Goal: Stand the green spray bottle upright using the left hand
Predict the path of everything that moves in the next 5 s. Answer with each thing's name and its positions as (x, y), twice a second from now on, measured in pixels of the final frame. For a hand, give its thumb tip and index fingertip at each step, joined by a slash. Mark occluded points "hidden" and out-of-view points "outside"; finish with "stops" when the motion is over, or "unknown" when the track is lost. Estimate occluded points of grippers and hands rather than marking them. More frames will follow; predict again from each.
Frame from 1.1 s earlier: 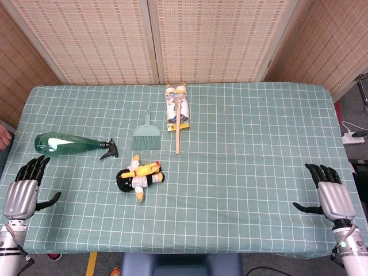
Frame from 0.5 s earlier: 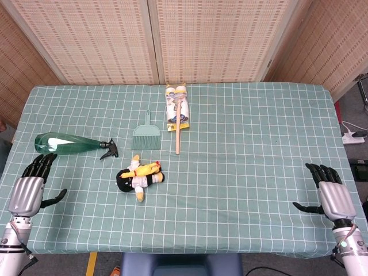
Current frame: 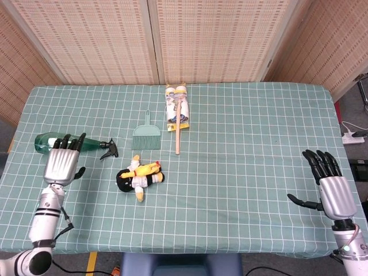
green spray bottle: (71, 144) (71, 144) (71, 144) (71, 144) (71, 144) (69, 145) (69, 145) (76, 134) (86, 124) (94, 124) (98, 120)
left hand: (84, 168)/(85, 133) (117, 156)/(117, 129) (118, 152)/(118, 132) (107, 150)/(105, 129) (104, 148)/(101, 130) (100, 145)/(96, 131) (98, 143)/(93, 129) (97, 136)/(92, 118) (97, 125)/(88, 109) (97, 115)/(87, 107) (96, 109)/(84, 105)

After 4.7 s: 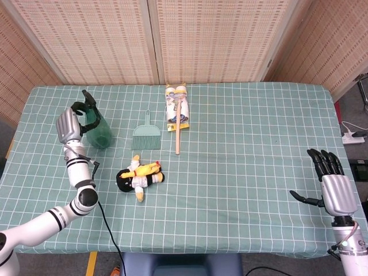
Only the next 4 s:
green spray bottle: (97, 125) (99, 117) (98, 116) (98, 118) (100, 121) (102, 122) stops
left hand: (97, 112)/(87, 107) (96, 108)/(82, 104) (95, 109)/(81, 105) (94, 111)/(81, 107) (97, 114)/(83, 109) (99, 117)/(85, 108) (101, 119)/(87, 107) (98, 124)/(85, 106) (67, 152)/(56, 133)

